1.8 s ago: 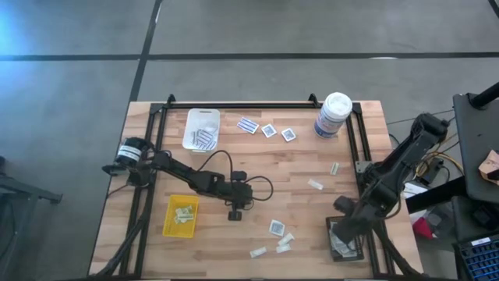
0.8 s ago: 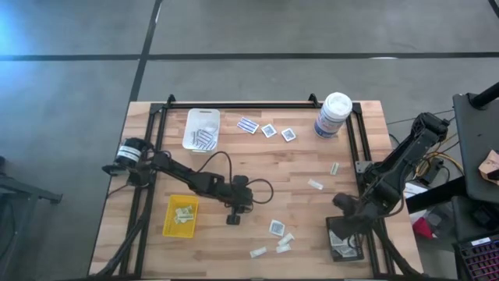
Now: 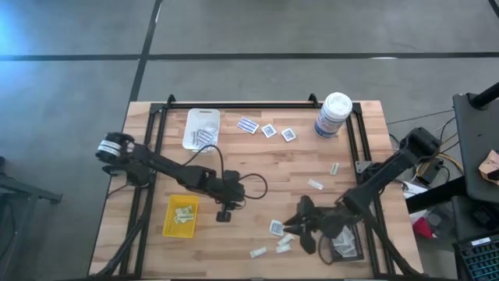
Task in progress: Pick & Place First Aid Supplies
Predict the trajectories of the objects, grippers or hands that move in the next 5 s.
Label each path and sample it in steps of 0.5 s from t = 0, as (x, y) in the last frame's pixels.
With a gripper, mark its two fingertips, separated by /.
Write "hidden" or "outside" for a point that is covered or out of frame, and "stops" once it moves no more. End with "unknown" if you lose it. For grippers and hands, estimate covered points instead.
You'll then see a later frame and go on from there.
narrow wrapped bandage: (258, 252) (258, 252) (258, 252) (258, 252) (258, 253) (255, 241) (250, 227) (247, 218) (246, 215) stops
robot's left gripper: (242, 201)/(242, 206) (232, 204)/(231, 209) (227, 208)/(227, 213) (232, 195)/(232, 201) (230, 183)/(230, 188) (230, 177)/(231, 183) (229, 187)/(230, 192) (233, 194)/(234, 199) (236, 195)/(237, 202) (238, 203)/(240, 208) (239, 207)/(241, 213)
robot's right gripper: (284, 230)/(284, 225) (264, 248)/(264, 246) (263, 253)/(263, 253) (261, 255)/(261, 255) (262, 253)/(262, 253) (258, 244)/(258, 244) (254, 225)/(254, 225) (250, 215)/(250, 215) stops

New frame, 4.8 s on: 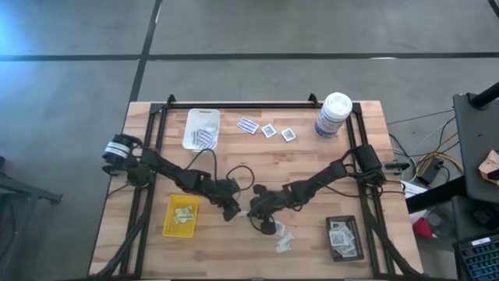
narrow wrapped bandage: (245, 214) (245, 212) (244, 211) (244, 211) (243, 210) (239, 207) (225, 208) (201, 207) (186, 208) (184, 211) (183, 213)
robot's left gripper: (238, 206)/(241, 211) (238, 211)/(240, 216) (239, 211)/(240, 215) (240, 211)/(240, 211) (240, 212)/(240, 212) (236, 209)/(236, 209) (224, 212)/(224, 212) (197, 209)/(197, 209) (179, 209)/(179, 209) (178, 212)/(178, 212) (177, 210)/(179, 214)
robot's right gripper: (249, 212)/(249, 212) (249, 212)/(249, 212) (249, 210)/(249, 210) (247, 211)/(247, 211) (245, 213)/(245, 210) (252, 213)/(251, 208) (267, 202)/(267, 199) stops

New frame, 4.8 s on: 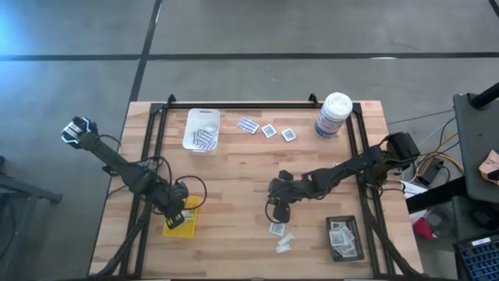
square wipe packet: (277, 228) (277, 228) (277, 228) (277, 228) (277, 228) (277, 228) (277, 228) (277, 228) (277, 228) (276, 226) (272, 218)
robot's left gripper: (177, 211)/(178, 213) (176, 211)/(178, 216) (197, 207)/(197, 212) (217, 196)/(217, 202) (235, 200)/(235, 206) (243, 186)/(243, 193) (245, 192)/(244, 199) (242, 196)/(241, 202) (241, 200)/(241, 207) (243, 203)/(242, 209) (251, 203)/(250, 209)
robot's right gripper: (267, 202)/(268, 198) (267, 204)/(268, 201) (269, 216)/(269, 214) (271, 223)/(272, 221) (274, 227)/(275, 225) (270, 229)/(270, 226) (278, 221)/(279, 218) (276, 224)/(277, 221) (276, 227)/(277, 220) (277, 234)/(277, 229) (274, 219)/(275, 216)

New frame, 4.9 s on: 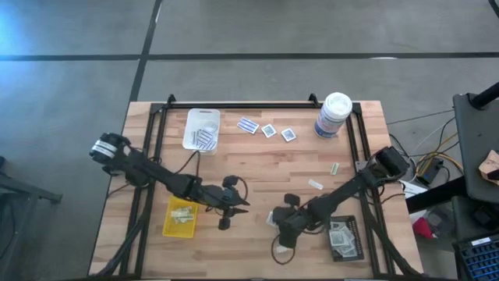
square wipe packet: (274, 219) (268, 211) (264, 206) (264, 206) (266, 206) (266, 208) (264, 208) stops
robot's left gripper: (249, 205)/(248, 211) (255, 196)/(255, 201) (260, 200)/(260, 205) stops
robot's right gripper: (277, 223)/(277, 219) (268, 209)/(269, 207) (264, 209)/(265, 206) (273, 207)/(273, 205) (271, 205)/(272, 203) (271, 204)/(273, 202) (268, 211)/(272, 208) (267, 215)/(270, 213) (265, 210)/(269, 208) (263, 208)/(267, 208) (262, 206)/(266, 205)

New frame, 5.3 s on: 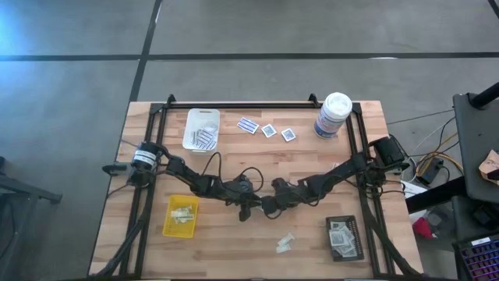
square wipe packet: (261, 206) (262, 208) (270, 215) (290, 218) (316, 230) (336, 237) (341, 238) stops
robot's left gripper: (260, 200)/(261, 204) (261, 200)/(261, 205) (261, 200)/(262, 204) (260, 199)/(260, 204) (259, 197)/(259, 203) (258, 197)/(258, 202) (258, 197)/(258, 202) (258, 197)/(258, 202) (258, 197)/(258, 202) (257, 199)/(257, 204) (260, 209)/(259, 215)
robot's right gripper: (262, 206)/(266, 205) (263, 207)/(264, 206) (267, 217)/(267, 217) (293, 221)/(293, 221) (320, 232)/(320, 232) (343, 243)/(343, 243) (347, 242)/(347, 242) (346, 241)/(349, 239) (330, 231)/(334, 228) (301, 233)/(302, 230) (297, 234)/(299, 232)

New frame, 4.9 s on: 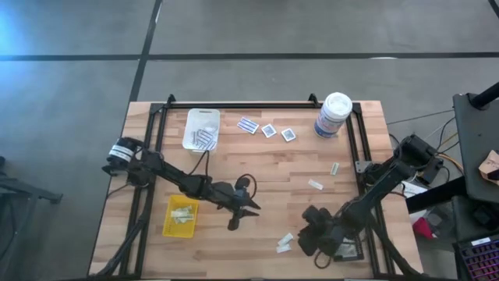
robot's right gripper: (298, 234)/(300, 232) (291, 236)/(296, 232) (291, 241)/(296, 237) (284, 238)/(289, 234) (288, 239)/(293, 235) (291, 237)/(297, 233) (289, 238)/(295, 235) (289, 241)/(294, 239) (292, 239)/(293, 239) (291, 238)/(292, 238) (287, 234)/(287, 234)

